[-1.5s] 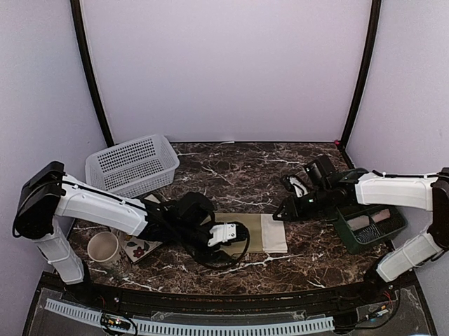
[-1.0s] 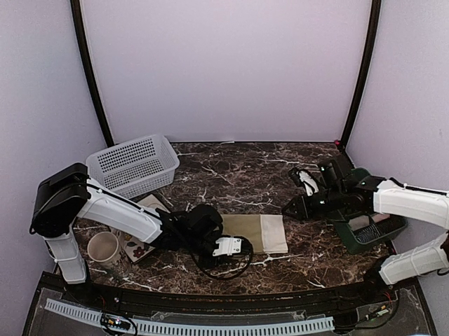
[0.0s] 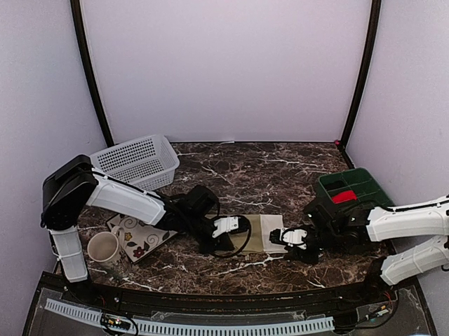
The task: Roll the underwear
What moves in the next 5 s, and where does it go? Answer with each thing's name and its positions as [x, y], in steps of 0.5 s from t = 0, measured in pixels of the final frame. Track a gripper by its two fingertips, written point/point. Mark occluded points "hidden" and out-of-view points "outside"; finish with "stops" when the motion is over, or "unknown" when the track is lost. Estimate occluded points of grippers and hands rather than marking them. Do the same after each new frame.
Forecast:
robot's left gripper: [232, 247]/[232, 248] [232, 246]/[232, 246] [232, 246]/[232, 247] [231, 247]/[231, 247] [231, 246]/[231, 246] [231, 243]/[231, 244] [231, 243]/[231, 243] [232, 238]/[232, 239] [232, 222]/[232, 222] [234, 214]/[234, 215] [234, 212]/[234, 213]
robot's right gripper: [285, 258]/[286, 249] [284, 259]/[284, 252] [282, 254]/[282, 246] [282, 255]/[282, 249] [271, 249]/[271, 249] [281, 253]/[281, 253] [285, 257]/[286, 251] [287, 250]/[287, 250] [287, 232]/[287, 232] [286, 226]/[286, 226] [285, 223]/[285, 223]

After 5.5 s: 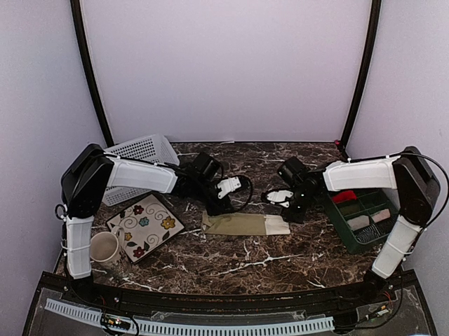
olive underwear with white waistband: [246, 225] [246, 225] [246, 225] [246, 225] [246, 222] [246, 217] [246, 215] [247, 223] [244, 231] stops
robot's left gripper: [229, 202]/[232, 211] [212, 187]/[218, 197] [204, 224]/[209, 231] [210, 236]/[215, 242] [207, 220]/[212, 223] [208, 200]/[214, 204] [200, 197]/[208, 203] [195, 200]/[202, 206] [192, 201]/[201, 208] [182, 179]/[203, 193] [180, 150]/[204, 159]
robot's right gripper: [286, 219]/[289, 210] [277, 204]/[284, 196] [271, 213]/[279, 210] [276, 208]/[285, 206] [280, 203]/[288, 203] [276, 215]/[284, 217] [271, 226]/[275, 227] [269, 244]/[269, 244] [251, 260]/[255, 261] [257, 244]/[274, 247] [279, 184]/[301, 189]

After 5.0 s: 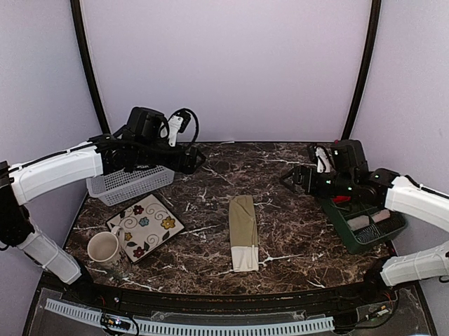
robot's left gripper: [180, 150]/[204, 159] [190, 181]/[210, 195] [192, 198]/[209, 218] [196, 196]/[213, 216] [195, 196]/[212, 217] [196, 192]/[213, 213] [194, 197]/[210, 218] [215, 231]/[218, 254] [239, 256]/[236, 273] [241, 263]/[240, 273] [240, 267]/[240, 268]
robot's right gripper: [280, 180]/[301, 186] [262, 197]/[277, 200] [232, 225]/[244, 227] [213, 207]/[223, 210] [227, 209]/[236, 214] [216, 223]/[225, 226] [229, 240]/[236, 242] [238, 239]/[241, 239] [249, 258]/[251, 258] [250, 258]/[252, 258] [254, 242]/[257, 241]

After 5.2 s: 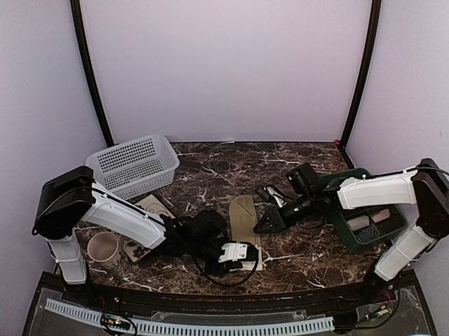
olive underwear with white waistband: [245, 233] [245, 226] [244, 224] [243, 222] [242, 221] [241, 220] [240, 220] [236, 233] stops
robot's left gripper: [241, 265]/[241, 266] [247, 240]/[247, 240] [239, 234]/[239, 235] [236, 233]/[237, 234] [230, 226]/[234, 237] [238, 237]/[236, 251] [237, 243]/[237, 245] [233, 260]/[232, 262] stops
robot's right gripper: [255, 231]/[258, 230] [267, 225]/[272, 222] [263, 227]/[267, 226] [251, 233]/[253, 232] [246, 238]/[248, 238] [245, 238]/[247, 238] [244, 237]/[246, 237] [255, 234]/[260, 232] [255, 261]/[258, 247] [244, 272]/[246, 257] [241, 263]/[241, 262]

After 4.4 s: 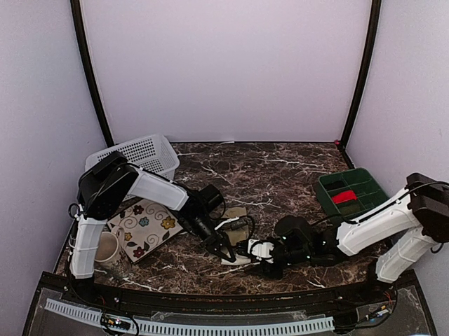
olive underwear with white waistband: [236, 236] [237, 236] [239, 236] [240, 232] [240, 231] [239, 233] [238, 237] [238, 241] [237, 242] stops
robot's left gripper: [233, 260]/[233, 260] [233, 259]/[232, 261] [212, 232]/[213, 243] [216, 236]/[217, 255] [233, 244]/[231, 261] [236, 251]/[235, 255] [237, 262]/[236, 265] [238, 261]/[238, 262] [237, 262]/[237, 263] [236, 262]/[236, 264] [215, 231]/[218, 242]
robot's right gripper: [245, 272]/[246, 257] [241, 263]/[241, 262] [242, 261]/[242, 260] [243, 253]/[243, 253] [240, 252]/[240, 252] [240, 252]/[242, 251] [257, 245]/[262, 236] [257, 272]/[260, 257] [242, 269]/[244, 254] [240, 264]/[240, 262] [238, 267]/[239, 265]

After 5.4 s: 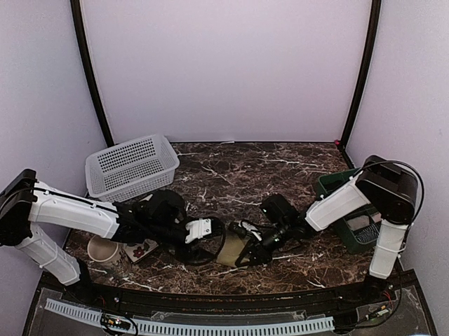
robot's left gripper: [212, 236]/[213, 255] [230, 254]/[228, 269] [234, 260]/[233, 266] [240, 258]/[240, 261] [238, 258]/[238, 260] [237, 259]/[237, 260] [229, 252]/[231, 255] [203, 218]/[206, 231] [215, 245]/[215, 260] [226, 252]/[226, 258] [229, 257]/[229, 261]
robot's right gripper: [237, 265]/[237, 264] [236, 265]/[236, 264] [244, 253]/[247, 248] [262, 246]/[267, 233] [255, 269]/[258, 254] [243, 266]/[244, 252] [243, 260]/[243, 259] [238, 259]/[238, 258] [232, 256]/[232, 256] [233, 255]/[234, 255] [246, 235]/[251, 228]

